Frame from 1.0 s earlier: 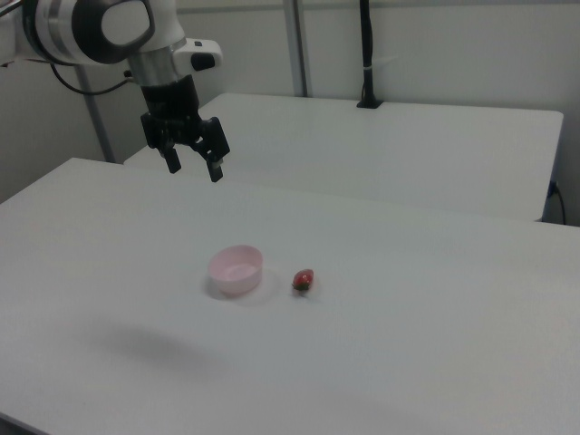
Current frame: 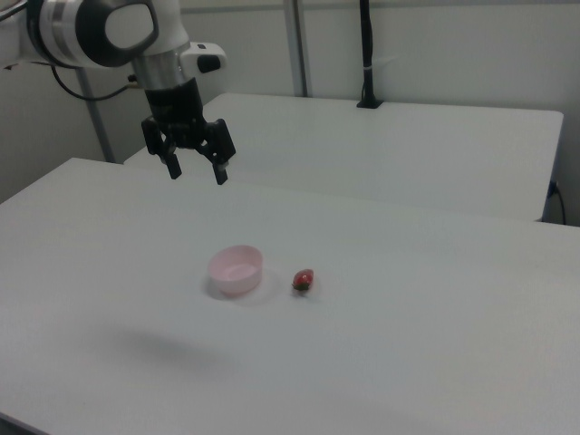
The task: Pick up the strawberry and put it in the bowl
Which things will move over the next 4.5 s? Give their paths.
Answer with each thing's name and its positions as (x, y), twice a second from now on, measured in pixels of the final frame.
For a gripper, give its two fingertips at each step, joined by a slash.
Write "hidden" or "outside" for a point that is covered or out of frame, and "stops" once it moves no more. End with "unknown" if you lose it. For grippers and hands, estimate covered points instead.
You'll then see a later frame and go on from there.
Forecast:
red strawberry: (303, 280) (303, 280) (303, 280) (302, 276) (301, 273) (290, 270) (264, 271) (237, 272) stops
black robot gripper: (176, 177)/(222, 182) (233, 218)/(277, 223) (290, 260)/(333, 264) (294, 268)/(326, 270) (294, 274)/(315, 273) (283, 275)/(300, 274) (255, 265)/(276, 269) (226, 255)/(253, 265) (194, 217)/(223, 228) (169, 182)/(199, 193)

